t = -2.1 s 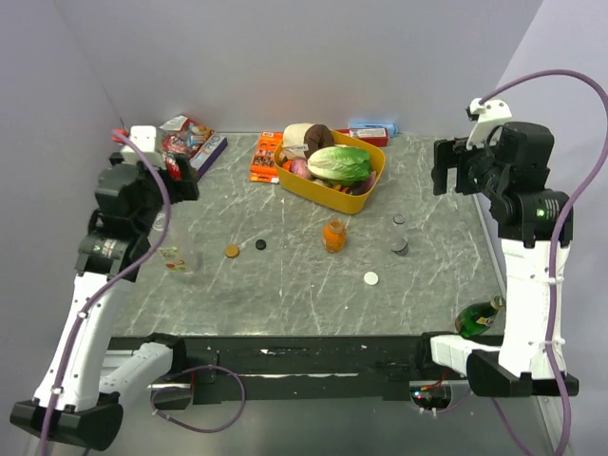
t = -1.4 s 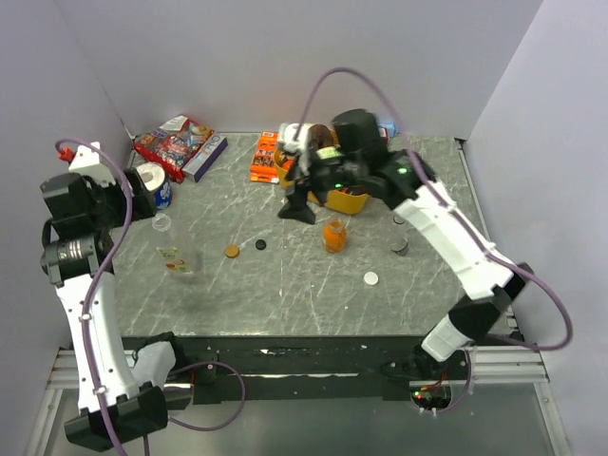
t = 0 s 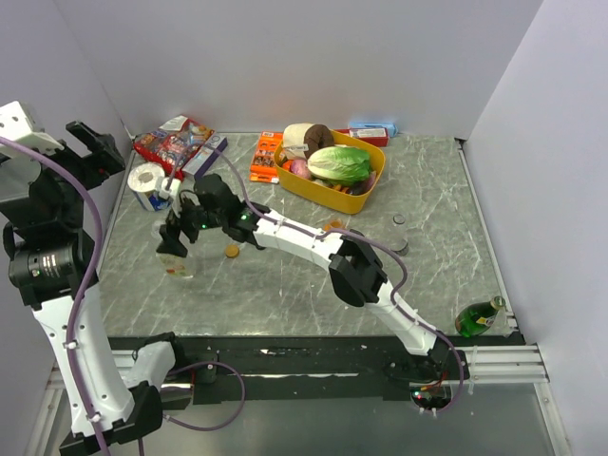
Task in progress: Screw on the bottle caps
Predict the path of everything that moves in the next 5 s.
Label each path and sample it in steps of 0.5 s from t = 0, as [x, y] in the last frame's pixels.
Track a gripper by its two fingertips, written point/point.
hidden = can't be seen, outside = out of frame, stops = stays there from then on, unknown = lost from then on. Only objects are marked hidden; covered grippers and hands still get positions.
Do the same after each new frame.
large clear plastic bottle: [173, 249] [173, 253] [180, 248] [244, 213] [306, 208] [300, 213] [308, 200] [315, 191] [317, 184] [323, 188] [306, 200]
robot's left gripper: [66, 154]/[109, 135] [70, 155]/[114, 138] [76, 158]/[119, 143] [139, 137]/[176, 146] [244, 192]/[256, 219] [294, 204]/[298, 240] [303, 203]/[309, 238] [311, 198]/[317, 232] [310, 190]/[318, 226] [331, 191]/[335, 224] [304, 204]/[310, 238]
robot's right gripper: [156, 251]/[164, 223] [146, 240]/[154, 215] [148, 237]/[152, 224] [224, 183]/[227, 170] [293, 194]/[291, 174] [281, 192]/[277, 175] [291, 179]/[288, 160] [297, 158]/[294, 141] [301, 155]/[297, 135] [294, 158]/[289, 137] [305, 176]/[297, 133]

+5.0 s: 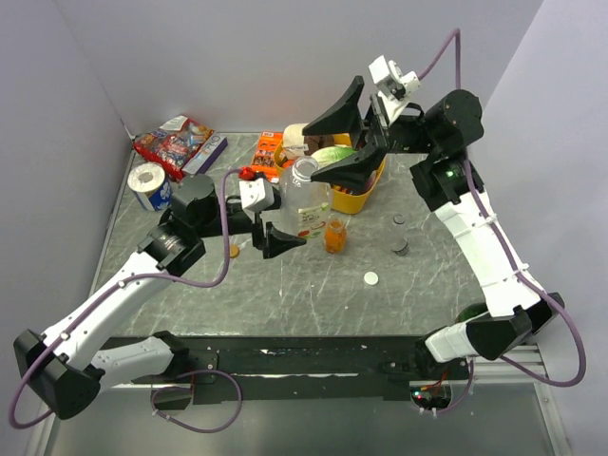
large clear plastic bottle: [305, 201] [296, 200] [292, 205] [291, 200] [300, 190] [298, 181] [290, 180] [289, 169] [291, 165] [292, 198] [279, 221]
robot's left gripper: [299, 207]/[306, 240] [290, 208]/[299, 240] [289, 211]/[297, 242] [285, 206]/[296, 240] [308, 192]/[314, 225] [300, 189]/[307, 218] [282, 190]/[292, 218] [280, 183]/[291, 209] [284, 179]/[294, 205] [279, 205]/[290, 233] [262, 230]/[276, 256]
robot's right gripper: [310, 172]/[303, 130] [312, 203]/[305, 168] [291, 207]/[285, 173] [288, 196]/[283, 175] [289, 176]/[285, 156] [297, 171]/[296, 146] [325, 180]/[327, 160] [294, 197]/[294, 197] [293, 194]/[293, 194] [315, 199]/[324, 184] [360, 285]/[354, 263]

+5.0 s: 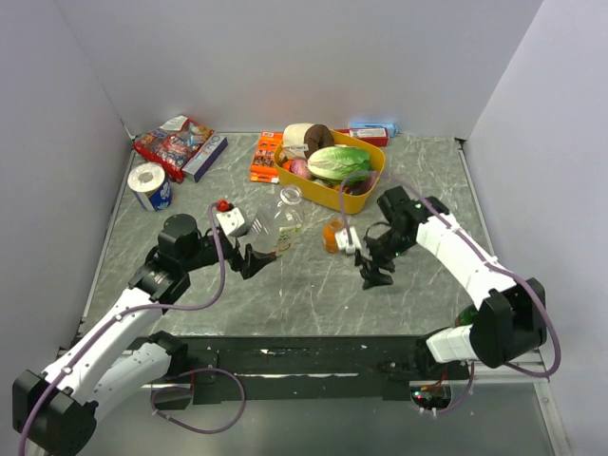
large clear plastic bottle: [277, 223] [272, 224] [272, 224] [272, 223] [272, 223] [271, 223] [271, 223] [275, 238] [287, 263] [293, 275] [289, 276]
robot's left gripper: [261, 230]/[275, 256] [255, 233]/[271, 258] [255, 233]/[270, 258] [254, 233]/[269, 258] [254, 232]/[269, 257] [254, 233]/[269, 257] [254, 234]/[269, 258] [255, 238]/[269, 263] [274, 266]/[278, 296] [279, 266]/[284, 297] [277, 267]/[283, 298]
robot's right gripper: [363, 289]/[356, 267] [375, 294]/[364, 273] [374, 285]/[364, 266] [376, 290]/[365, 274] [374, 289]/[364, 273] [371, 285]/[362, 268] [372, 287]/[364, 272] [370, 284]/[365, 272] [351, 266]/[346, 249] [327, 277]/[318, 261] [313, 275]/[304, 259]

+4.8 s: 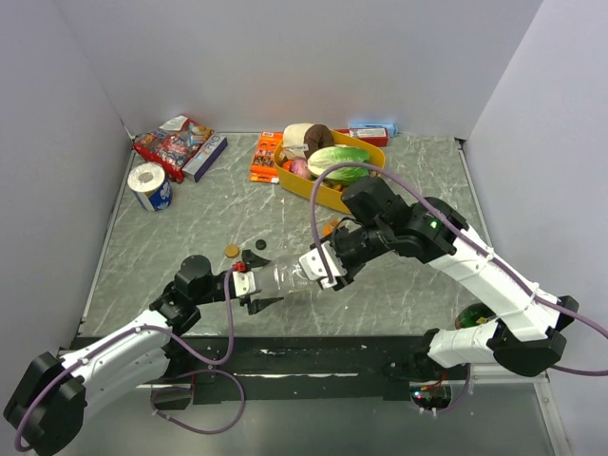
large clear plastic bottle: [290, 276] [288, 276] [284, 273] [280, 262] [276, 255] [275, 255] [277, 256] [279, 256] [283, 263] [287, 269] [288, 268]
white bottle cap: hidden hidden hidden hidden [281, 232] hidden hidden hidden hidden [302, 260] [301, 260]
robot's left gripper: [278, 266]/[283, 297] [276, 267]/[282, 298] [272, 265]/[281, 294] [268, 260]/[280, 287] [263, 253]/[279, 278] [260, 255]/[277, 279] [263, 254]/[279, 278] [266, 252]/[281, 277] [277, 259]/[285, 287] stops
robot's right gripper: [320, 274]/[311, 258] [312, 276]/[302, 261] [307, 270]/[298, 254] [298, 255]/[294, 239] [283, 239]/[283, 224] [283, 241]/[284, 226] [285, 241]/[286, 222] [287, 246]/[291, 211] [337, 261]/[325, 222] [319, 266]/[299, 239] [311, 264]/[290, 242]

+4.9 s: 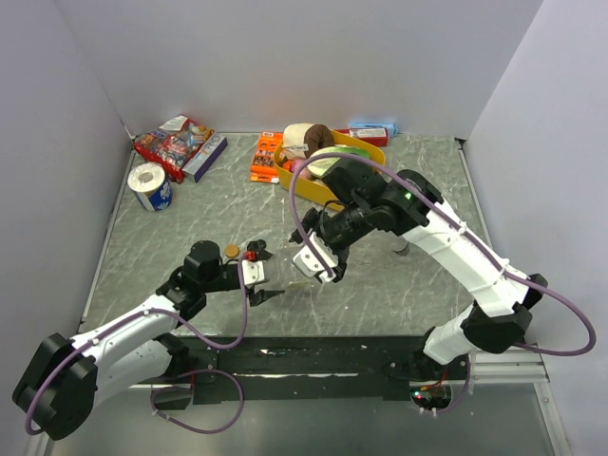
large clear plastic bottle: [288, 268] [289, 268] [289, 268] [289, 268] [289, 267] [285, 262] [287, 256] [295, 255] [298, 263] [299, 268] [301, 271]
white bottle cap: [301, 260] [303, 259] [303, 259] hidden hidden hidden hidden [319, 238] [322, 247] [324, 257] [328, 262]
robot's left gripper: [280, 260]/[284, 291] [280, 259]/[285, 290] [280, 260]/[284, 290] [280, 259]/[284, 290] [281, 259]/[285, 289] [270, 259]/[280, 287] [265, 259]/[279, 284] [278, 253]/[290, 280] [284, 258]/[291, 288] stops
robot's right gripper: [311, 264]/[290, 242] [316, 266]/[295, 243] [320, 269]/[300, 248] [317, 267]/[301, 250] [315, 267]/[302, 254] [306, 262]/[298, 248] [301, 250]/[302, 242] [307, 221]/[306, 199] [346, 280]/[331, 252] [343, 275]/[325, 251] [337, 273]/[322, 255]

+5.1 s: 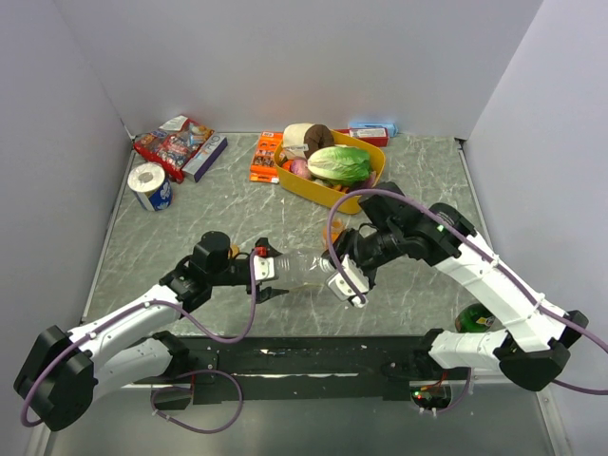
large clear plastic bottle: [301, 271] [295, 257] [294, 243] [281, 223] [281, 219] [283, 216] [278, 208] [258, 187] [261, 178] [263, 176] [265, 175]
white bottle cap: [329, 263] hidden hidden [282, 189] hidden hidden hidden hidden hidden hidden hidden
robot's left gripper: [286, 259]/[288, 290] [283, 250]/[291, 278] [273, 245]/[291, 267] [269, 236]/[290, 252] [270, 231]/[291, 246] [271, 228]/[292, 243] [264, 225]/[289, 240] [207, 212]/[239, 220] [171, 208]/[207, 208] [179, 212]/[213, 213] [185, 216]/[217, 218]
robot's right gripper: [335, 271]/[323, 258] [317, 253]/[307, 236] [292, 226]/[293, 212] [300, 217]/[308, 193] [290, 206]/[304, 183] [272, 191]/[286, 171] [266, 184]/[272, 174] [244, 162]/[250, 151] [244, 161]/[250, 150] [243, 163]/[254, 146] [242, 144]/[260, 121]

